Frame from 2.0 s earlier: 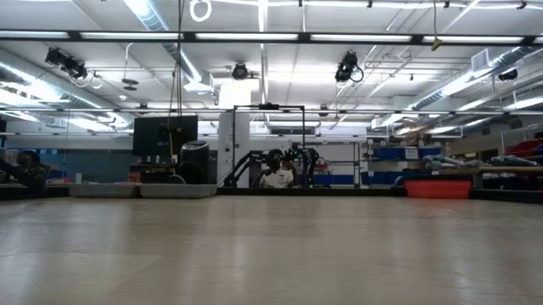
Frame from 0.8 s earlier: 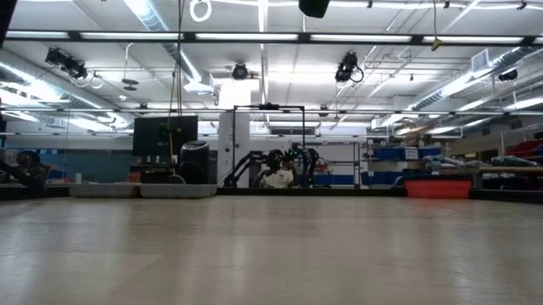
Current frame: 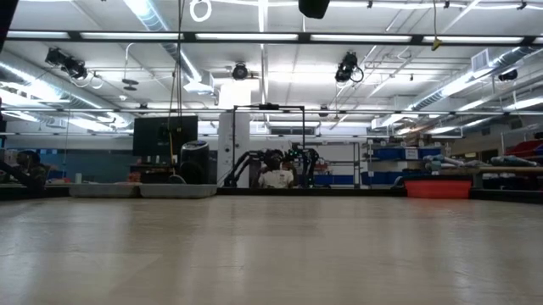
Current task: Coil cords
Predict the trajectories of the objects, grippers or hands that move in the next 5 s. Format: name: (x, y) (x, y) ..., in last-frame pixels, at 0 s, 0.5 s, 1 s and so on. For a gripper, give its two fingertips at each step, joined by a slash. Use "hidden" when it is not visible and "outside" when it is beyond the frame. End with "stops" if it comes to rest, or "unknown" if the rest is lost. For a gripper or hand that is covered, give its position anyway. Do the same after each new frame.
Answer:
black spool of red cord: hidden hidden hidden hidden hidden (404, 12) (357, 3) (347, 3) (346, 3) hidden hidden

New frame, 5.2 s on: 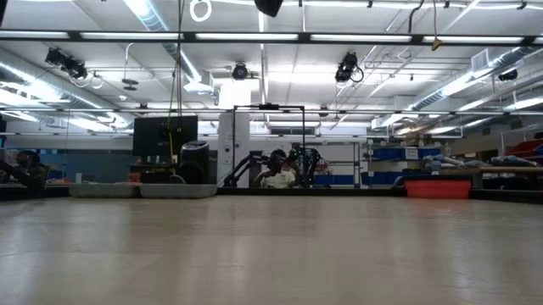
robot's left gripper: outside outside (404, 5)/outside outside (345, 22)/(345, 22) outside outside outside outside outside outside

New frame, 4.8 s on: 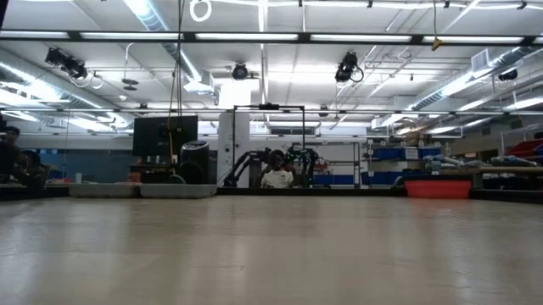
robot's left gripper: outside outside outside outside (373, 2)/outside outside (349, 21)/(349, 21) outside outside outside outside

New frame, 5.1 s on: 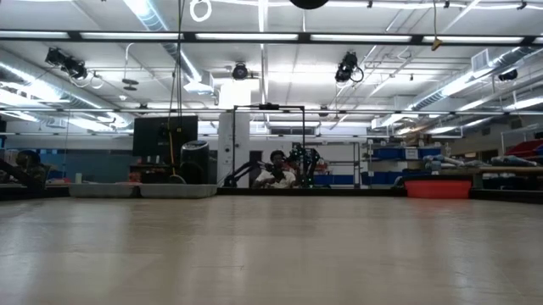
black spool of red cord: (309, 3) hidden hidden hidden hidden hidden hidden hidden hidden hidden (367, 5)
robot's left gripper: outside outside outside outside outside outside outside outside (357, 11)/(357, 11) outside outside

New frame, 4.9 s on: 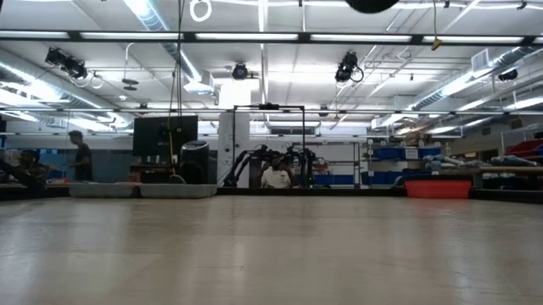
black spool of red cord: (372, 3) (349, 11) (347, 20) (365, 69) (387, 120) (401, 145) (403, 147) (406, 149) (408, 150) (410, 147) (412, 145)
robot's left gripper: outside outside outside (375, 37)/(379, 35) (393, 96)/(397, 94) (405, 122)/(409, 121) (410, 124)/(414, 122) (413, 124)/(424, 119) (420, 117)/(427, 114) (428, 108)/(429, 108) (454, 55)/(454, 55)
robot's right gripper: outside outside (369, 3)/(369, 3) (386, 50)/(386, 50) (406, 96)/(406, 96) (417, 115)/(417, 115) (421, 131)/(421, 131) (420, 131)/(420, 131) (420, 131)/(420, 131) (424, 140)/(424, 140) (425, 147)/(425, 147)

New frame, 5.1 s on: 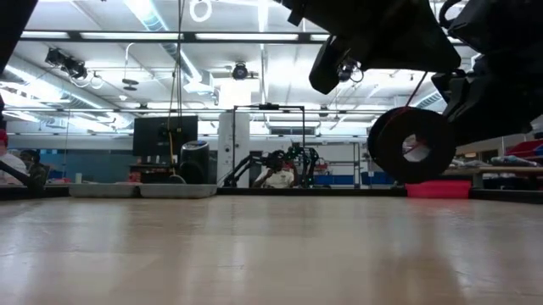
black spool of red cord: (412, 145) (410, 150) (418, 167) (439, 180) (434, 180) (435, 180) (437, 180) stops
robot's left gripper: (457, 52)/(457, 52) (469, 85)/(470, 84) (451, 127)/(459, 124) (438, 138)/(444, 136) (446, 134)/(453, 132) (446, 148)/(453, 146) (451, 150)/(458, 148) (450, 152)/(457, 150) (448, 150)/(451, 150) (454, 150)/(457, 149) (459, 147)/(462, 146)
robot's right gripper: (424, 147)/(424, 147) (423, 148)/(423, 148) (428, 150)/(425, 150) (440, 155)/(435, 154) (436, 155)/(432, 155) (439, 156)/(433, 155) (443, 158)/(436, 157) (457, 156)/(438, 154) (471, 138)/(448, 139) (468, 114)/(448, 111) (448, 127)/(434, 122)

